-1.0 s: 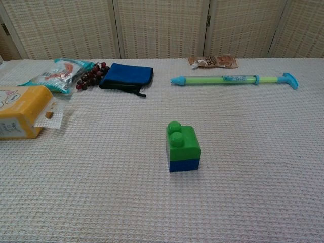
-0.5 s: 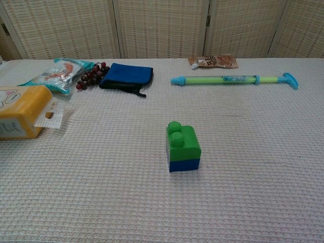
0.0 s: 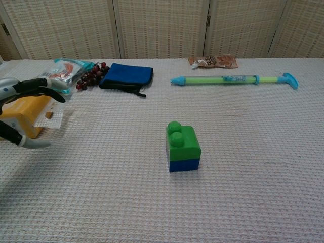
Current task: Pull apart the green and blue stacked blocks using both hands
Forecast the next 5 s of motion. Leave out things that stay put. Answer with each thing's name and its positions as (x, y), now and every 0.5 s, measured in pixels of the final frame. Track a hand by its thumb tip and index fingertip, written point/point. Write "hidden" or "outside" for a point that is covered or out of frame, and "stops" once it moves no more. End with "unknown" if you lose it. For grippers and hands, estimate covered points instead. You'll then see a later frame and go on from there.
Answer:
green toy block: (183, 142) (183, 142) (183, 142) (183, 143) (183, 142) (182, 140) (178, 137) (171, 127) (161, 104) (154, 83) (148, 75)
blue toy block: (183, 155) (183, 155) (183, 155) (183, 156) (183, 155) (183, 153) (180, 149) (175, 140) (166, 119) (160, 98) (155, 90)
left robot hand: (50, 145)/(67, 87) (112, 157)/(115, 103) (149, 154)/(146, 98) (174, 157)/(169, 104) (183, 154)/(179, 108) (183, 151)/(178, 110) (179, 148)/(175, 114) (171, 139)/(168, 110) (160, 117)/(158, 87) (155, 96)/(151, 67) (148, 88)/(145, 58)
right robot hand: outside outside outside outside outside outside outside outside (297, 124)/(274, 91) (217, 130)/(194, 103) (193, 113)/(170, 84)

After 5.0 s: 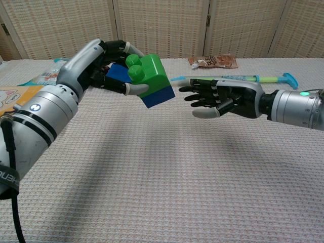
green toy block: (148, 75) (148, 75) (150, 77) (151, 79) (150, 76) (146, 68) (138, 63) (118, 88) (114, 115) (120, 125) (130, 132)
blue toy block: (155, 90) (156, 90) (157, 92) (158, 94) (157, 92) (162, 95) (169, 99) (201, 115) (221, 117) (224, 123) (200, 130)
left robot hand: (148, 88)/(145, 58) (149, 86)/(145, 57) (150, 89)/(147, 60) (151, 90)/(147, 62) (151, 87)/(146, 59) (147, 79)/(142, 51) (139, 75)/(136, 47) (118, 97)/(115, 72) (113, 126)/(113, 101) (118, 134)/(119, 106) (118, 123)/(117, 83)
right robot hand: (193, 113)/(170, 84) (181, 103)/(162, 74) (174, 102)/(159, 75) (171, 99)/(159, 78) (169, 98)/(159, 78) (173, 103)/(165, 82) (181, 109)/(171, 86) (213, 123)/(199, 98) (233, 124)/(217, 101) (237, 129)/(220, 107) (239, 120)/(211, 92)

